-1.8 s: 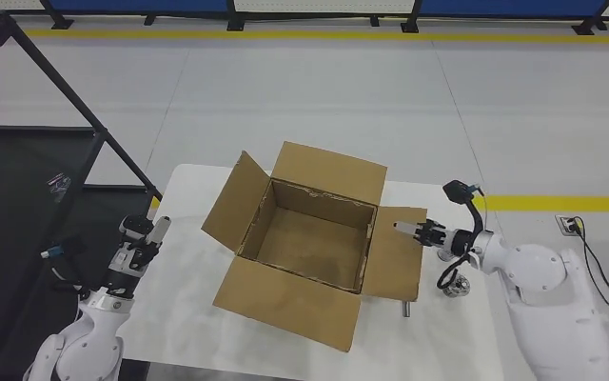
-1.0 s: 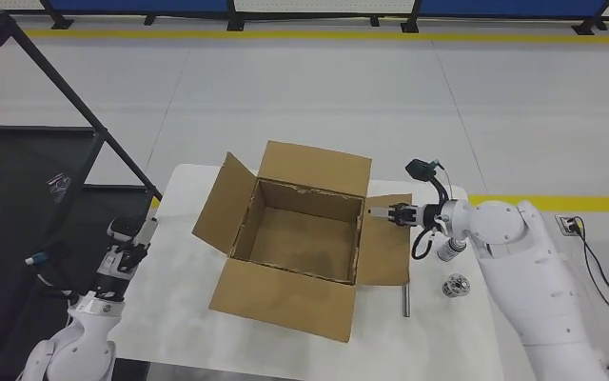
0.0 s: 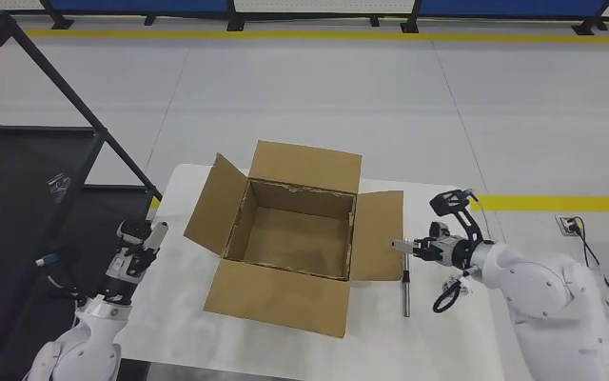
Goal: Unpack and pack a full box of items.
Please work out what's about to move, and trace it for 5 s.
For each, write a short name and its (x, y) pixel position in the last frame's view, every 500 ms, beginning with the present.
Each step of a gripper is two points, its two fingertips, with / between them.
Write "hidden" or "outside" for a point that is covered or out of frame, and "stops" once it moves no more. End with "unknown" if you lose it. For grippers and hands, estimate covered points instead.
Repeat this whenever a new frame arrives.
metal rod with black band: (406, 276) (406, 276) (406, 276) (406, 276) (406, 276) (407, 276) (418, 260) (429, 244) (425, 199) (338, 217) (302, 230)
robot's left gripper: (135, 222)/(164, 226) (137, 223)/(167, 228) (137, 227)/(167, 233) (131, 230)/(161, 234) (133, 228)/(164, 233) (131, 228)/(161, 232) (130, 228)/(159, 231) (127, 227)/(157, 231) (118, 229)/(147, 232) (91, 243)/(116, 240) (89, 242)/(114, 239)
robot's right gripper: (391, 245)/(433, 231) (392, 278)/(435, 254) (392, 305)/(439, 281) (385, 277)/(429, 271) (393, 274)/(414, 272) (397, 274)/(410, 273) (397, 276)/(411, 274) (411, 258)/(412, 258) (423, 196)/(424, 196) (306, 209)/(307, 208) (302, 236)/(303, 235)

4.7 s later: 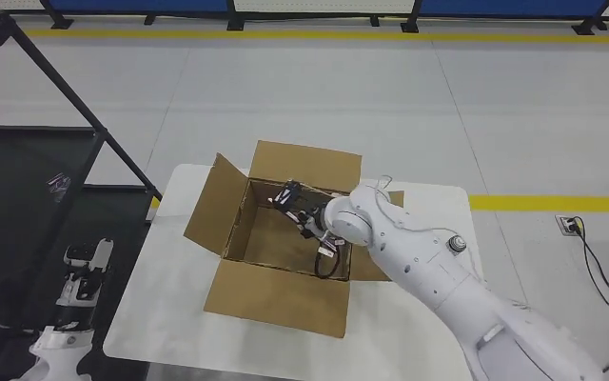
metal rod with black band: (303, 225) (301, 233) (299, 241) (298, 249) stops
round metal part: hidden hidden hidden hidden hidden (456, 286) (456, 286) (447, 268) (425, 225) (389, 213) (343, 223)
robot's left gripper: (83, 246)/(107, 242) (91, 241)/(116, 239) (93, 240)/(119, 237) (104, 235)/(131, 234) (118, 230)/(146, 231) (122, 229)/(151, 232) (134, 229)/(164, 232) (133, 230)/(164, 233) (136, 228)/(166, 231) (100, 238)/(125, 235) (90, 241)/(114, 237)
robot's right gripper: (300, 225)/(300, 224) (304, 241)/(304, 240) (289, 252)/(312, 225) (280, 229)/(302, 201) (280, 241)/(309, 201) (383, 249)/(438, 221) (438, 280)/(488, 285) (438, 282)/(473, 288) (444, 235)/(466, 234) (321, 205)/(338, 193) (293, 234)/(307, 223)

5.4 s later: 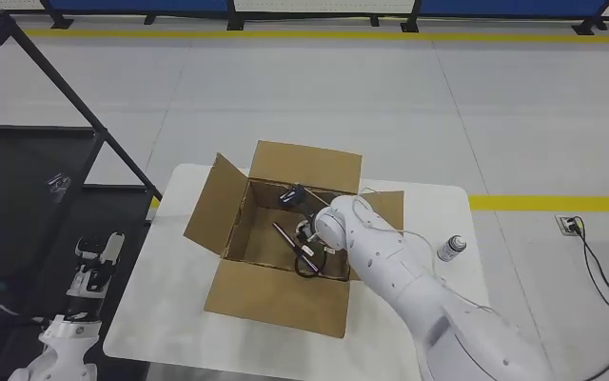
white spray can: (451, 249) (451, 249) (451, 249) (451, 249) (451, 249) (451, 249) (448, 230) (386, 212) (336, 223) (326, 239) (325, 243)
robot's left gripper: (94, 239)/(118, 236) (97, 239)/(122, 237) (102, 239)/(128, 238) (106, 238)/(132, 238) (124, 232)/(153, 235) (126, 232)/(156, 234) (127, 230)/(158, 233) (124, 231)/(152, 233) (107, 237)/(134, 236) (114, 235)/(141, 235) (112, 236)/(139, 236)
robot's right gripper: (293, 238)/(313, 224) (283, 238)/(315, 213) (276, 215)/(309, 187) (358, 209)/(407, 187) (441, 232)/(499, 231) (433, 241)/(481, 246) (444, 234)/(457, 235) (384, 190)/(399, 182) (318, 230)/(328, 220) (314, 243)/(328, 228) (305, 250)/(335, 219)

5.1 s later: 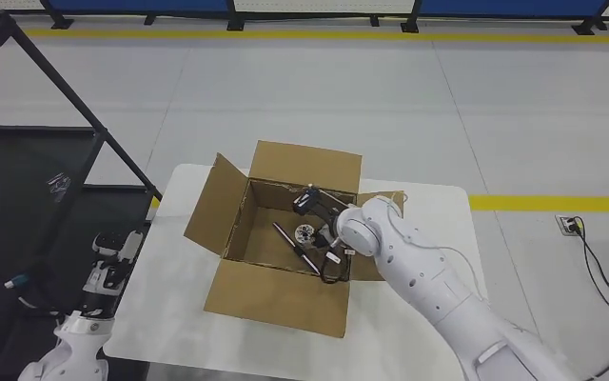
robot's left gripper: (111, 235)/(137, 234) (146, 220)/(185, 228) (187, 216)/(225, 229) (221, 221)/(257, 235) (245, 226)/(281, 241) (241, 227)/(277, 234) (236, 226)/(271, 229) (218, 213)/(249, 215) (164, 253)/(190, 262) (199, 286)/(216, 308) (208, 283)/(213, 308)
robot's right gripper: (302, 247)/(335, 215) (308, 231)/(349, 191) (330, 213)/(371, 186) (414, 193)/(427, 200) (386, 217)/(386, 216) (336, 221)/(343, 213) (311, 228)/(332, 215) (309, 220)/(332, 207) (314, 201)/(338, 190) (356, 144)/(376, 160) (350, 153)/(368, 175)

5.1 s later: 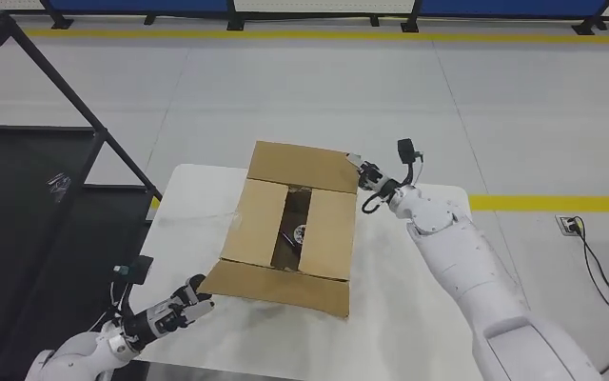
robot's left gripper: (208, 280)/(211, 305) (209, 260)/(210, 277) (209, 235)/(233, 245) (225, 228)/(257, 237) (234, 221)/(272, 231) (237, 216)/(277, 225) (233, 213)/(273, 218) (166, 210)/(198, 202) (143, 220)/(181, 218) (172, 245)/(187, 220) (199, 236)/(199, 204)
robot's right gripper: (347, 154)/(363, 176) (357, 145)/(356, 170) (365, 142)/(357, 162) (345, 169)/(344, 179) (324, 179)/(336, 197) (320, 192)/(331, 210) (322, 208)/(329, 224) stops

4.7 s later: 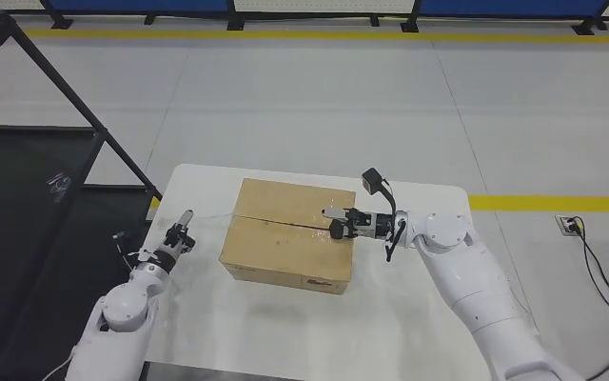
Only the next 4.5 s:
clear tape strip: (185, 217) (185, 217) (182, 210) (172, 193) (166, 178) (168, 180) (182, 181) (205, 179) (228, 181) (249, 188)
robot's left gripper: (185, 240)/(190, 211) (204, 235)/(203, 201) (195, 215)/(181, 185) (184, 195)/(170, 173) (185, 186)/(181, 170) (195, 182)/(195, 172) (213, 181)/(222, 179) (238, 184)/(254, 184) (258, 186)/(279, 188) (276, 191)/(301, 195)
robot's right gripper: (324, 210)/(332, 227) (324, 210)/(332, 227) (324, 210)/(332, 227) (324, 210)/(332, 227) (324, 210)/(332, 227) (332, 207)/(335, 224) (337, 210)/(339, 227) (377, 205)/(362, 212) (402, 211)/(382, 216) (415, 212)/(392, 218)

